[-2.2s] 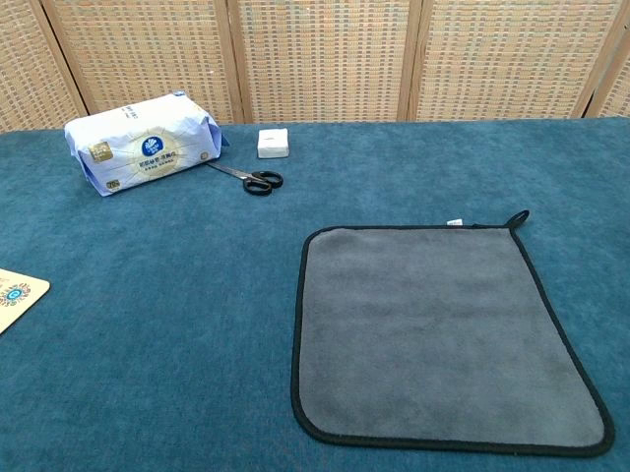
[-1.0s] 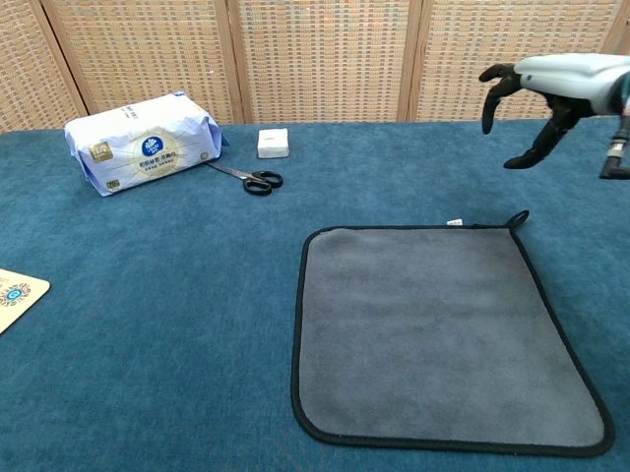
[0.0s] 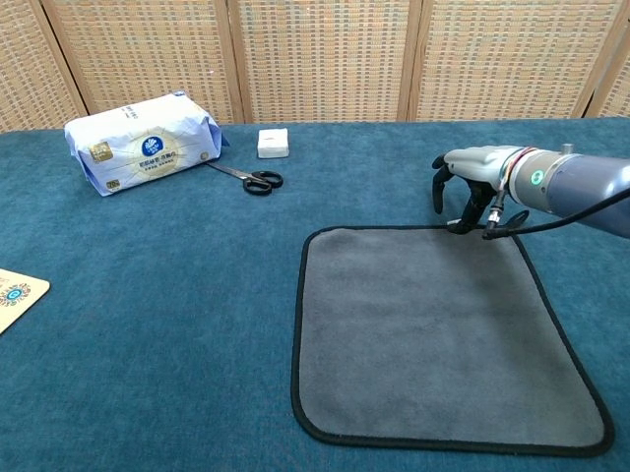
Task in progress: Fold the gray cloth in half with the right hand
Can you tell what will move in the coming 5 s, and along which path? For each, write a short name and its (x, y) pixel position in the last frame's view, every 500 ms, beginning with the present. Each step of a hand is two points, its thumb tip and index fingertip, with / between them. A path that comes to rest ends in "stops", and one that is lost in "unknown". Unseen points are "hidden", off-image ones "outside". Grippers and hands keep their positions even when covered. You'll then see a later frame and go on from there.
gray and green cloth with black trim: (441, 338) (441, 338) (441, 338) (441, 337) (441, 338) (444, 348) (447, 363) (449, 371) (451, 374) (453, 377) (455, 379)
right five-fingered robot hand: (448, 228)/(438, 212) (450, 234)/(443, 224) (444, 239)/(443, 227) (441, 239)/(437, 226) (449, 251)/(445, 238) (471, 280)/(468, 268) (499, 320)/(497, 311) (519, 358)/(516, 348) (526, 386)/(520, 373) (527, 411)/(522, 397) (537, 436)/(529, 421)

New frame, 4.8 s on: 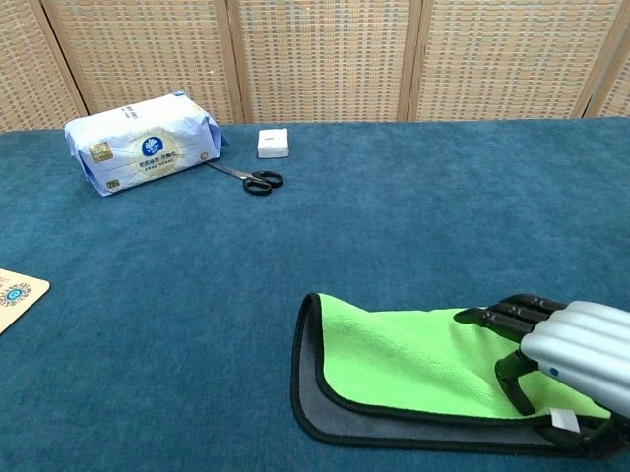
right five-fingered robot hand: (535, 428)/(529, 413) (523, 435)/(499, 408) (486, 421)/(423, 366) (437, 417)/(369, 360) (407, 421)/(349, 375) (397, 427)/(342, 383) (394, 430)/(341, 387) (393, 427)/(350, 392) (385, 417)/(361, 402) (377, 420)/(370, 412) (366, 428)/(355, 419)

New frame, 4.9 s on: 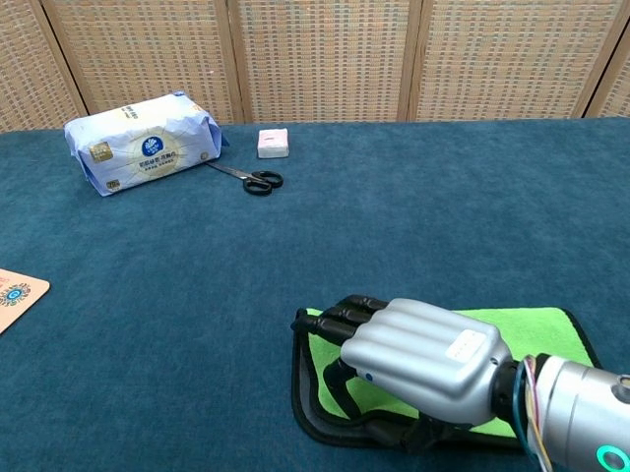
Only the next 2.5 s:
right five-fingered robot hand: (367, 426)/(355, 417) (362, 438)/(351, 428) (360, 447)/(350, 440) (392, 446)/(309, 373) (458, 373)/(346, 259) (530, 265)/(437, 148)

